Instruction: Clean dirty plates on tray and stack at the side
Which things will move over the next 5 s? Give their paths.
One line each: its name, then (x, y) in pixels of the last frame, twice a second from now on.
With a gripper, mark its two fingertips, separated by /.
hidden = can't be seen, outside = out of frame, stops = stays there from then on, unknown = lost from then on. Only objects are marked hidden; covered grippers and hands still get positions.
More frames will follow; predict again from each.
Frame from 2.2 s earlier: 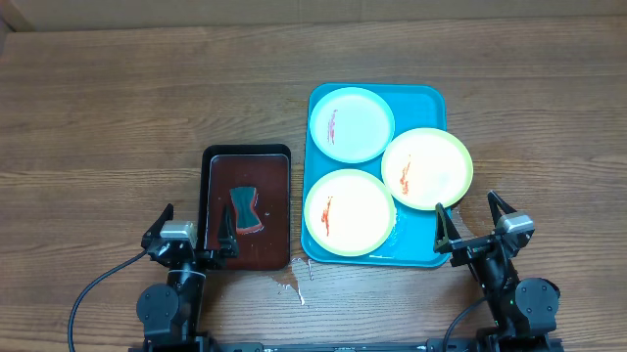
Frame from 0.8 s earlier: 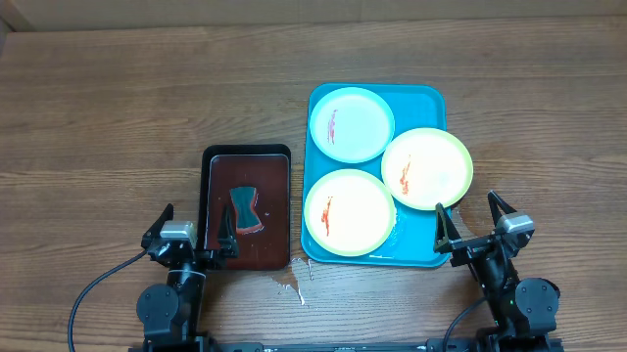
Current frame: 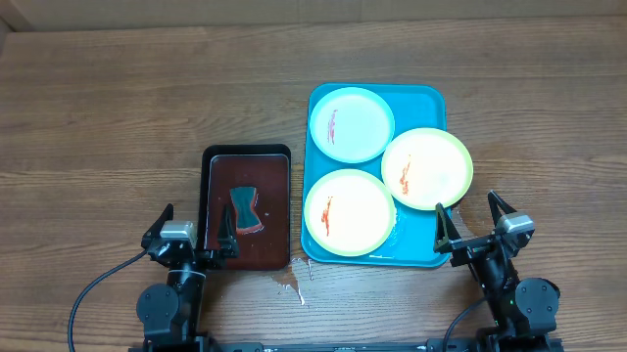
robot's left gripper: (171, 207)/(223, 206) (171, 207)/(223, 206) (171, 207)/(223, 206) (171, 207)/(223, 206) (171, 207)/(223, 206) (171, 207)/(223, 206) (171, 207)/(223, 206) (178, 201)/(229, 204) (173, 179)/(225, 172) (195, 199)/(231, 186) (221, 214)/(246, 207)
robot's right gripper: (439, 204)/(488, 194) (439, 204)/(488, 194) (439, 204)/(488, 193) (439, 204)/(488, 194) (439, 204)/(488, 193) (439, 204)/(488, 194) (439, 204)/(488, 193) (435, 206)/(483, 186) (438, 156)/(487, 150) (408, 170)/(451, 173) (384, 192)/(427, 195)

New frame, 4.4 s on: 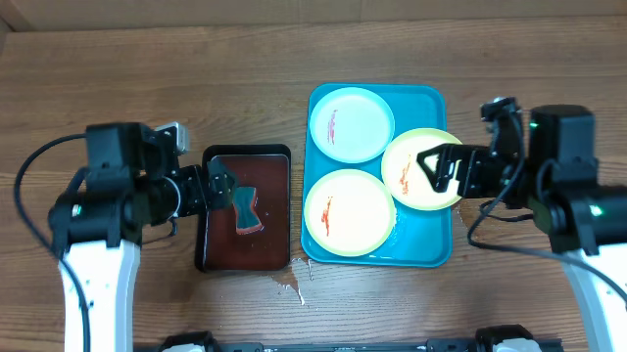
green and red sponge: (246, 209) (246, 209) (245, 210) (243, 213) (237, 197) (283, 183) (335, 184) (340, 198) (334, 209) (334, 213) (346, 218)
robot's left gripper: (188, 193)/(233, 180) (218, 212)/(245, 204) (242, 212)/(243, 211) (240, 213)/(240, 213) (233, 189)/(233, 189) (281, 164)/(281, 164) (329, 190)/(329, 190) (339, 195)/(339, 195) (329, 214)/(329, 214) (327, 199)/(327, 199) (356, 224)/(356, 224)
robot's right gripper: (417, 161)/(461, 163) (382, 190)/(426, 191) (386, 198)/(422, 203) (388, 212)/(406, 213) (392, 214)/(393, 214) stops

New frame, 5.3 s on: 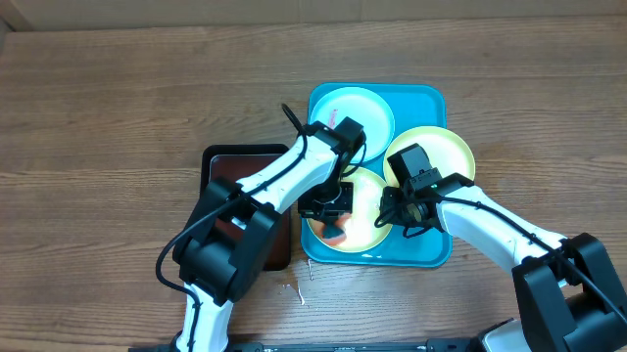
green and red sponge: (334, 225) (345, 217) (356, 209) (343, 207) (312, 208) (268, 213) (248, 218) stops
yellow plate: (351, 209) (350, 209) (350, 208) (350, 208) (351, 207) (351, 207) (355, 204) (313, 188) (278, 178) (268, 177) (262, 176)
robot's left gripper: (326, 221)/(326, 221) (312, 190)/(313, 190) (360, 193)/(360, 193) (330, 204)/(330, 204) (312, 194)/(313, 194) (246, 186)/(246, 186) (230, 219)/(253, 214) (172, 183)/(218, 162) (143, 183)/(195, 157) stops
robot's right gripper: (394, 213)/(395, 213) (394, 213)/(394, 213) (394, 213)/(394, 213) (395, 214)/(395, 214) (395, 214)/(395, 214) (394, 213)/(395, 213) (403, 218)/(403, 218) (365, 163)/(365, 163) (318, 170)/(318, 170) (308, 176)/(309, 176) (307, 177)/(307, 177)

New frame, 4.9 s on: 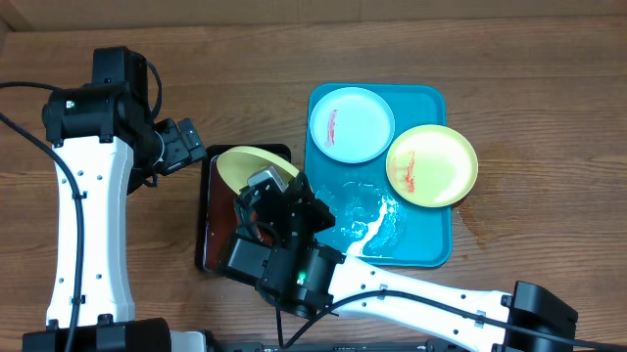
yellow plate: (262, 176) (263, 175) (268, 171) (291, 156) (407, 145) (546, 143) (527, 166) (511, 184) stops
yellow plate: (432, 165) (432, 165) (432, 165) (432, 165) (432, 165) (432, 165) (429, 166) (427, 166) (426, 167) (424, 170) (389, 193)
robot's left gripper: (142, 182)/(194, 156) (142, 182)/(194, 156) (142, 182)/(194, 156) (142, 182)/(194, 156) (142, 182)/(194, 156) (142, 182)/(194, 156) (142, 182)/(194, 156) (142, 182)/(194, 156) (142, 182)/(194, 156) (143, 182)/(194, 155) (163, 177)/(211, 154)
robot's right gripper: (307, 177)/(307, 177) (308, 175)/(308, 175) (308, 175)/(308, 175) (317, 168)/(317, 168) (485, 114)/(485, 114) (575, 197)/(575, 197) (526, 207)/(537, 222) (480, 153)/(502, 166) (468, 171)/(473, 174) (475, 184)/(475, 184) (415, 203)/(415, 203)

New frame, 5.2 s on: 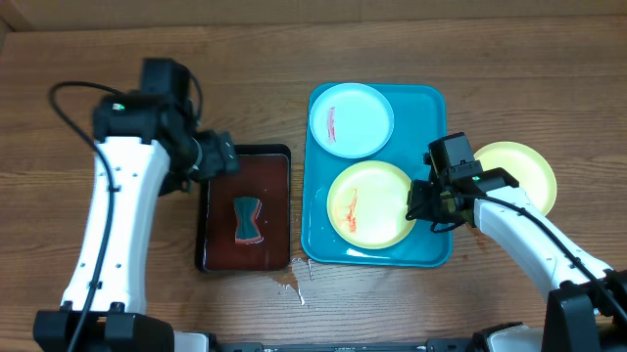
green and red sponge: (247, 220) (247, 220) (248, 223) (242, 200) (239, 186) (239, 187) (235, 177) (241, 170) (284, 177) (327, 184) (353, 189)
robot's left gripper: (184, 183)/(231, 167) (231, 212)/(256, 207) (247, 222)/(247, 222) (239, 189)/(240, 189) (237, 179)/(237, 179) (236, 181)/(237, 181) (234, 168)/(234, 168) (240, 160)/(240, 160) (251, 159)/(251, 159) (347, 153)/(348, 153) (357, 192)/(357, 192)
robot's right gripper: (411, 206)/(421, 208) (410, 192)/(429, 196) (415, 199)/(433, 203) (430, 200)/(445, 204) (429, 200)/(443, 204) (420, 195)/(436, 198) (414, 207)/(418, 207) (409, 202)/(414, 203) (409, 206)/(409, 206) stops

